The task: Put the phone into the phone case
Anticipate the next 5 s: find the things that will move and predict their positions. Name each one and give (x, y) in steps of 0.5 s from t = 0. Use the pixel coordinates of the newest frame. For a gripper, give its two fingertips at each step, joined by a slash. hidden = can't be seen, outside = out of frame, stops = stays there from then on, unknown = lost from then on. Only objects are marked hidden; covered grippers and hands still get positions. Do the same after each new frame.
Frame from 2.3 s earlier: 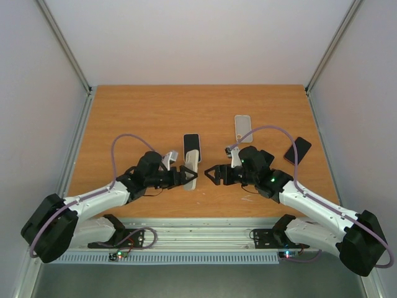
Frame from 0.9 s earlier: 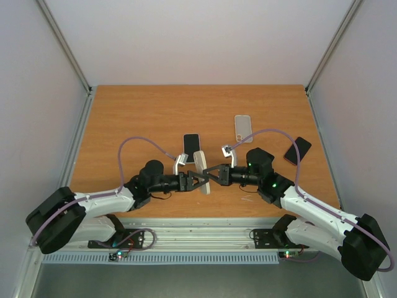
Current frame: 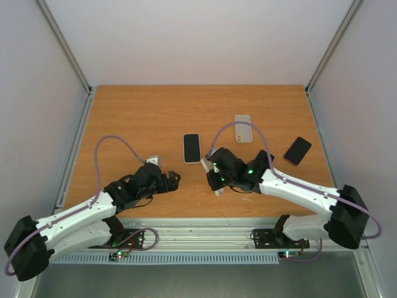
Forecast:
clear phone case: (212, 177) (205, 179) (206, 181) stops
black phone: (260, 165) (260, 165) (260, 165) (260, 165) (260, 165) (260, 165) (259, 164) (254, 155) (256, 150) stops
robot's left gripper: (159, 180)/(180, 177) (141, 186)/(164, 181) (141, 186)/(163, 182) (141, 186)/(163, 182) (141, 187)/(164, 182) (142, 187)/(164, 182) (142, 186)/(164, 182) (142, 186)/(164, 182) (142, 186)/(164, 182) (142, 185)/(164, 182) (145, 186)/(167, 182)
robot's right gripper: (209, 177)/(210, 176) (204, 180)/(205, 179) (200, 184)/(201, 183) (192, 187)/(199, 182) (216, 173)/(232, 169) (244, 170)/(265, 175) (239, 167)/(259, 175) (228, 152)/(246, 158) (240, 135)/(257, 142) (249, 130)/(265, 140) (248, 134)/(264, 142)

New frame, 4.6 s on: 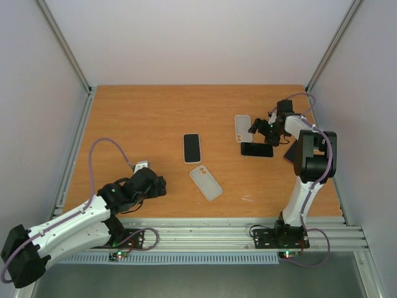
black phone: (257, 150) (255, 153) (243, 157) (238, 158) (238, 158) (239, 158) (236, 161) (227, 165) (212, 171) (206, 173) (200, 174)
robot's left gripper: (143, 185)/(165, 182) (146, 186)/(168, 183) (148, 187)/(169, 183) (150, 187)/(171, 184) (150, 188)/(171, 184) (152, 188)/(173, 183) (161, 187)/(180, 182) (173, 184)/(189, 179) (185, 179)/(197, 174) (197, 176)/(203, 173) (198, 174)/(199, 173)
robot's right gripper: (249, 131)/(265, 140) (248, 137)/(264, 146) (236, 153)/(253, 160) (227, 163)/(246, 164) (227, 162)/(248, 162) (229, 160)/(247, 161) (233, 166)/(250, 167) (216, 170)/(233, 167) (205, 179)/(221, 172) (200, 180)/(215, 173) (195, 181)/(209, 173)

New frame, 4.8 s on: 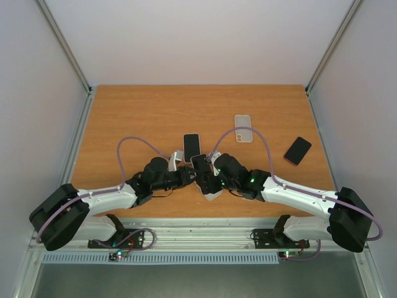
black phone: (203, 174) (197, 174) (191, 176) (190, 177) (190, 175) (202, 171) (207, 177) (206, 179) (204, 181) (200, 183) (197, 183)
robot's left gripper: (199, 175)/(202, 173) (194, 173)/(195, 173) (186, 176)/(187, 176) (185, 177)/(185, 177) (186, 175)/(186, 176) (179, 177)/(186, 176) (172, 182)/(186, 178) (173, 187)/(190, 182) (177, 189)/(193, 183) stops
robot's right gripper: (197, 181)/(211, 174) (193, 182)/(208, 172) (195, 182)/(207, 171) (192, 182)/(195, 178) (195, 175)/(195, 175) (206, 171)/(206, 171) (209, 175)/(210, 175) (209, 178)/(210, 178) (207, 179)/(208, 179) (201, 182)/(202, 182) (196, 183)/(197, 183)

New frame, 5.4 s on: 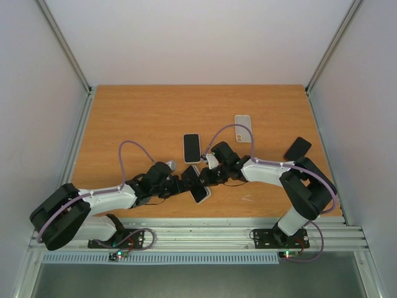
clear phone case: (197, 184) (200, 185) (204, 186) (208, 187) stops
black phone: (194, 184) (198, 184) (203, 185) (208, 186) stops
robot's left gripper: (179, 188)/(195, 182) (181, 188)/(195, 183) (184, 188)/(197, 183) (186, 188)/(198, 183) (189, 189)/(201, 185) (196, 190)/(206, 187) (197, 190)/(207, 187) (194, 189)/(204, 186) (191, 181)/(200, 179) (196, 178)/(202, 177) (196, 178)/(203, 177)
robot's right gripper: (196, 183)/(197, 183) (199, 184)/(203, 183) (203, 187)/(208, 185) (205, 189)/(216, 185) (211, 189)/(222, 185) (217, 191)/(218, 191) (218, 192)/(218, 192) (215, 189)/(220, 187) (213, 170)/(217, 169) (212, 171)/(213, 170) (213, 172)/(214, 172)

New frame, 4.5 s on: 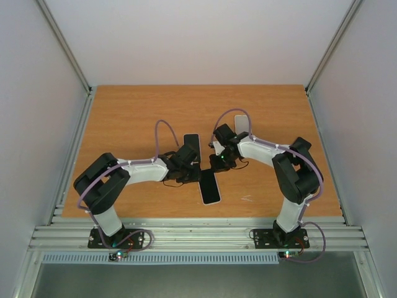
clear phone case: (209, 187) (209, 187) (209, 187) (208, 186) (208, 186) (208, 186) (208, 186) (212, 184) (218, 175) (215, 149) (212, 148)
black phone: (209, 187) (209, 187) (209, 187) (208, 186) (208, 186) (208, 186) (208, 186) (212, 184) (218, 175) (215, 149) (212, 148)
robot's left gripper: (196, 178)/(202, 177) (196, 178)/(202, 177) (194, 174)/(201, 174) (184, 181)/(194, 182) (172, 188)/(188, 187) (156, 192)/(178, 188) (155, 192)/(177, 188) (160, 188)/(181, 183) (157, 186)/(178, 183) (147, 177)/(169, 176) (145, 178)/(167, 178)
robot's right gripper: (212, 171)/(213, 170) (213, 173)/(214, 172) (211, 174)/(215, 172) (216, 180)/(222, 179) (211, 188)/(222, 185) (203, 195)/(221, 184) (201, 196)/(220, 184) (200, 194)/(217, 185) (214, 181)/(231, 176) (207, 153)/(223, 150) (204, 153)/(220, 151)

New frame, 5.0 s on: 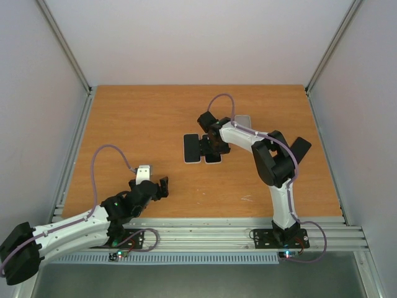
clear phone case: (243, 129) (243, 129) (243, 129) (243, 129) (243, 129) (244, 129) (242, 135) (234, 146) (224, 153) (220, 158) (220, 160)
robot's left gripper: (145, 178)/(167, 178) (146, 178)/(167, 178) (146, 178)/(167, 178) (146, 179)/(168, 179) (146, 179)/(168, 179) (146, 178)/(168, 178) (161, 172)/(181, 173) (183, 174)/(201, 178) (200, 172)/(215, 177) (209, 169)/(218, 172) (210, 171)/(212, 171)
robot's right gripper: (204, 153)/(220, 151) (201, 152)/(221, 150) (223, 132)/(243, 132) (248, 131)/(261, 135) (248, 129)/(254, 131) (250, 133)/(250, 133) (249, 141)/(249, 141) (237, 154)/(237, 154) (229, 160)/(229, 160) (224, 165)/(224, 165) (223, 166)/(225, 167)

